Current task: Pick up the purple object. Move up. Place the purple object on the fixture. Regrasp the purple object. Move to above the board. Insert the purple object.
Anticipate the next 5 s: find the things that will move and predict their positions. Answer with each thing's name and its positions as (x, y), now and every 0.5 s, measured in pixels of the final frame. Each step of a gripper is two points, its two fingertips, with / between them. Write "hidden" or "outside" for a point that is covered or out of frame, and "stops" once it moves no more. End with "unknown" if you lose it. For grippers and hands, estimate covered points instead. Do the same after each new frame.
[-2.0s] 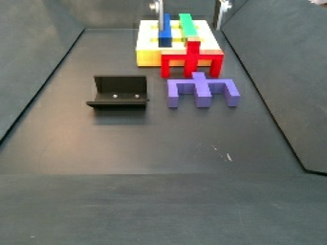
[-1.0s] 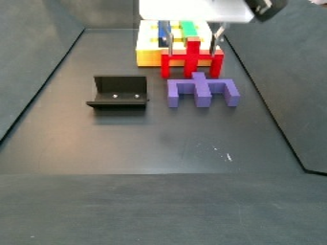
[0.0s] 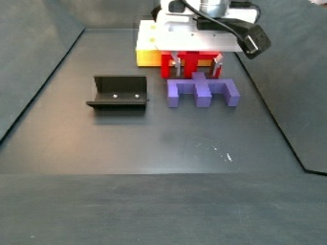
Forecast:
purple three-pronged block: (203, 90) (203, 90) (203, 90) (204, 90) (203, 90) (203, 89) (203, 86) (208, 69) (193, 70) (172, 66) (151, 63)
gripper: (178, 74)/(210, 74) (182, 80)/(213, 81) (182, 82)/(213, 83) (191, 83)/(205, 83) (190, 82)/(205, 83) (191, 83)/(205, 83) (190, 78)/(204, 78) (193, 63)/(209, 63) (179, 62)/(195, 62) (160, 55)/(178, 56) (142, 50)/(160, 52)

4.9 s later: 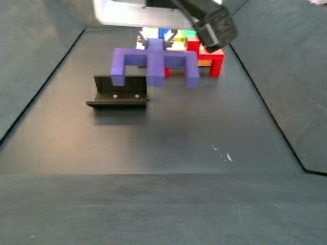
purple three-pronged block: (155, 63) (138, 62) (124, 65) (114, 70) (115, 77) (116, 82) stops
gripper: (146, 51)/(163, 52) (129, 48)/(146, 49) (116, 49)/(133, 50) (106, 55)/(122, 56) (107, 63)/(124, 64) (98, 63)/(134, 66) (95, 54)/(132, 58) (91, 51)/(129, 54) (88, 55)/(127, 57) (89, 55)/(129, 57) (91, 50)/(133, 53)

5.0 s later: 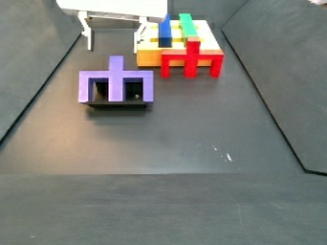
purple three-pronged block: (116, 83) (116, 83) (116, 83) (116, 83) (115, 81) (117, 81) (116, 81) (107, 38) hidden hidden hidden
gripper: (91, 50)/(133, 53) (89, 48)/(130, 51) (94, 61)/(133, 63) (97, 71)/(133, 72) (108, 71)/(124, 71) (109, 70)/(125, 70) (109, 70)/(125, 70) (99, 33)/(118, 34) outside outside outside

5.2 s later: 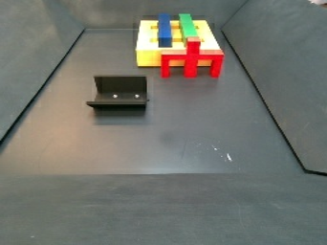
purple three-pronged block: hidden hidden hidden hidden (182, 2) (181, 3) (180, 5) (178, 5) (177, 5) (174, 3) (174, 5)

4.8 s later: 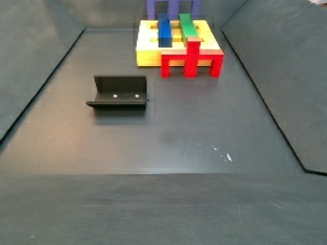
purple three-pronged block: (174, 5) (174, 6) (176, 6) (176, 8) (177, 10) stops
gripper: outside outside outside outside outside (169, 2)/(181, 2) stops

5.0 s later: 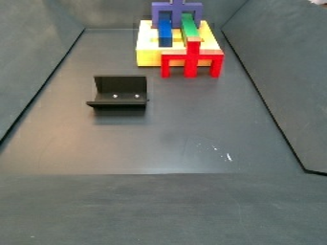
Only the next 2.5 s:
gripper: (170, 2)/(182, 2) (170, 2)/(182, 2) (170, 2)/(181, 2) (168, 3)/(179, 3) (169, 4)/(181, 4) (168, 11)/(179, 11)

